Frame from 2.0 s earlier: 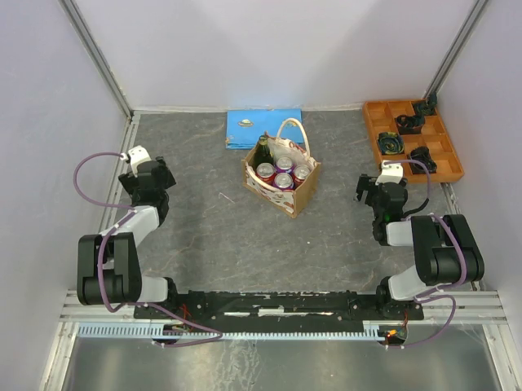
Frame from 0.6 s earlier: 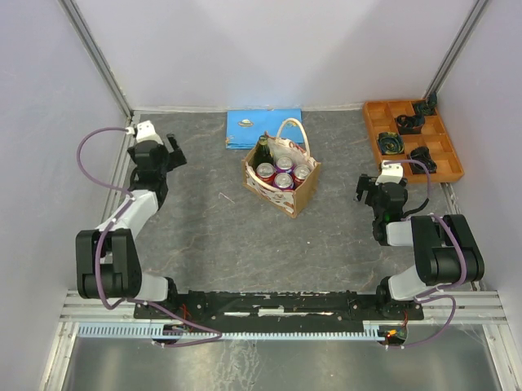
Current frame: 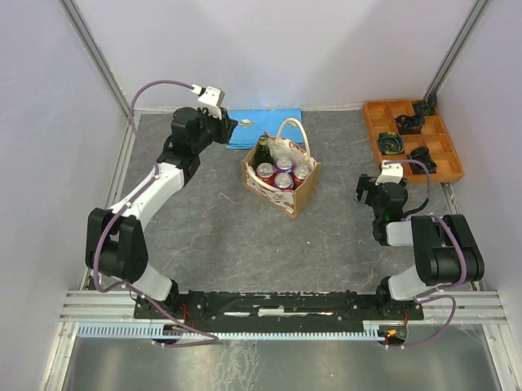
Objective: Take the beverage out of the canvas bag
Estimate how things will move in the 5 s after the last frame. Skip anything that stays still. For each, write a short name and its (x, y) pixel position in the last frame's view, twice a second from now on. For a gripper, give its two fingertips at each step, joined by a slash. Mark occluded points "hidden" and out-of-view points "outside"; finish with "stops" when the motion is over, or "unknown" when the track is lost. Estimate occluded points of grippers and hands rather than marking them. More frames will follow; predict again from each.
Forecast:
robot's left gripper: (234, 121)/(237, 122) (274, 143)/(276, 145) (262, 152)/(272, 164) (261, 161)/(272, 172) (259, 162)/(270, 174) (261, 162)/(272, 175) (257, 160)/(271, 173) (255, 161)/(269, 173) (255, 160)/(271, 174) (254, 161)/(272, 177) (258, 165)/(275, 180)

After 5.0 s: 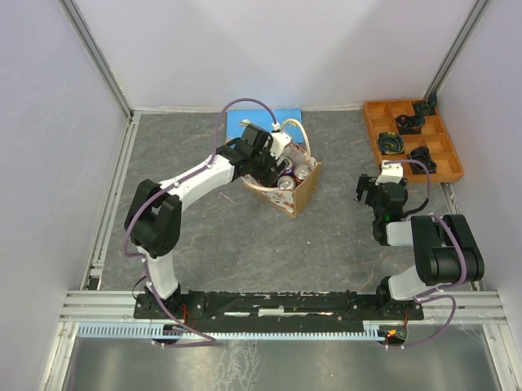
red soda can: hidden hidden hidden (263, 158) (233, 147) (204, 151) (210, 175) (210, 185) stops
robot's left gripper: (259, 165)/(275, 181) (262, 172)/(275, 183) (261, 167)/(274, 180) (258, 140)/(274, 153) (227, 122)/(247, 134) (187, 144)/(209, 149) (200, 166)/(220, 167) (199, 178)/(219, 179) (198, 178)/(217, 177) (194, 173)/(219, 171) (204, 112)/(233, 115)

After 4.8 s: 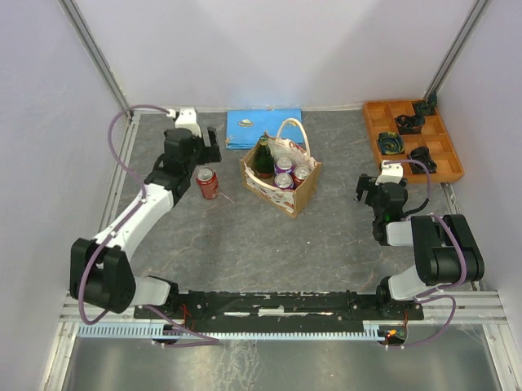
purple soda can: (283, 187) (283, 187) (283, 187) (283, 187) (283, 187) (283, 187) hidden hidden (294, 158) (288, 148) (273, 161)
robot's left gripper: (190, 146)/(217, 144) (253, 124)/(277, 136) (275, 140)/(296, 156) (275, 160)/(294, 176) (274, 172)/(293, 188) (276, 176)/(294, 192) (280, 183)/(292, 193) (279, 181)/(293, 192) (290, 150)/(305, 161) (286, 143)/(301, 155) (232, 132)/(252, 143)

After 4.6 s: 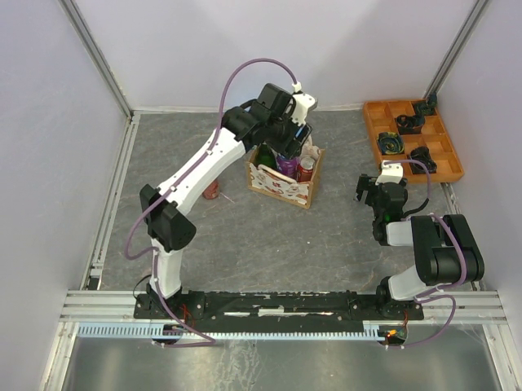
purple soda can: (287, 147) (270, 163) (253, 180) (238, 197) stops
robot's left gripper: (284, 141)/(300, 154) (222, 136)/(242, 146) (223, 180)/(241, 188) (230, 189)/(247, 195) (230, 191)/(250, 197) (230, 177)/(254, 184) (243, 121)/(256, 127) (291, 151)/(292, 154) (300, 152)/(303, 173) (305, 151)/(308, 171) (306, 157)/(309, 176)

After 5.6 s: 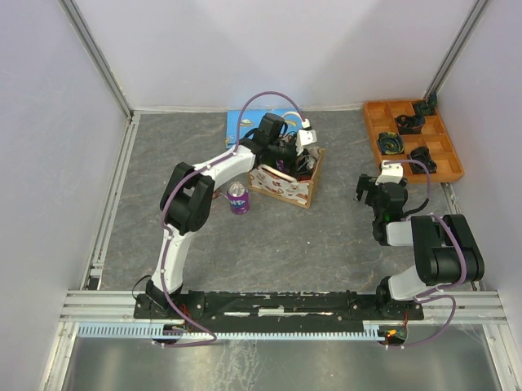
red soda can: (306, 171) (306, 169) (306, 160) (305, 142) (293, 131) hidden hidden hidden (214, 192) (209, 202) (205, 208)
robot's left gripper: (310, 158)/(312, 174) (310, 158)/(313, 174) (309, 147)/(314, 163) (304, 124)/(311, 141) (283, 106)/(295, 125) (252, 98)/(269, 116) (212, 122)/(233, 134) (204, 162)/(224, 171) (207, 174)/(228, 181) (201, 187)/(222, 191) (190, 198)/(211, 199)

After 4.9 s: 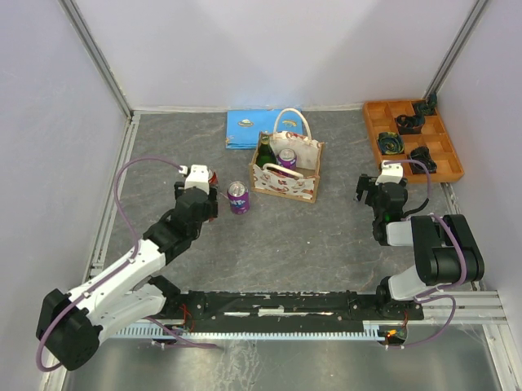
robot's left gripper: (191, 195)/(212, 196) (187, 204)/(207, 203) (187, 198)/(213, 195) (186, 165)/(215, 163) (256, 109)/(280, 121) (280, 128)/(299, 142) (283, 134)/(301, 147) (286, 139)/(304, 152) (283, 147)/(301, 161) (278, 152)/(295, 166) (280, 151)/(295, 163)

